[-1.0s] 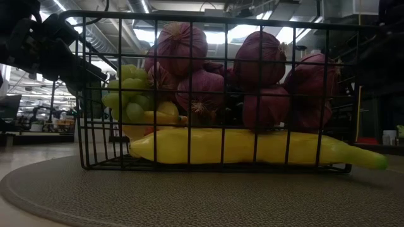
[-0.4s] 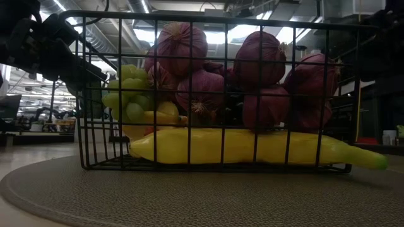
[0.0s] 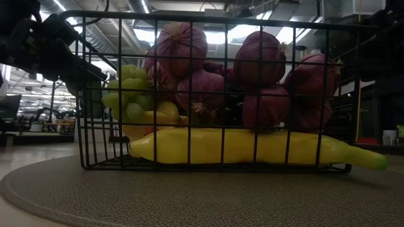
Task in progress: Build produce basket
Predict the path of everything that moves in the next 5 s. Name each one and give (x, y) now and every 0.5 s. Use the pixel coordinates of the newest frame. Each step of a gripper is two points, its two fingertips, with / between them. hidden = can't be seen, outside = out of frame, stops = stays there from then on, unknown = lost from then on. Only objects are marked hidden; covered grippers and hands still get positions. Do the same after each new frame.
robot's right gripper: (329, 65)/(309, 76) (330, 63)/(310, 74) (339, 28)/(317, 44) (338, 31)/(317, 47) (338, 32)/(317, 47) (341, 31)/(318, 47) (341, 49)/(318, 63) stops

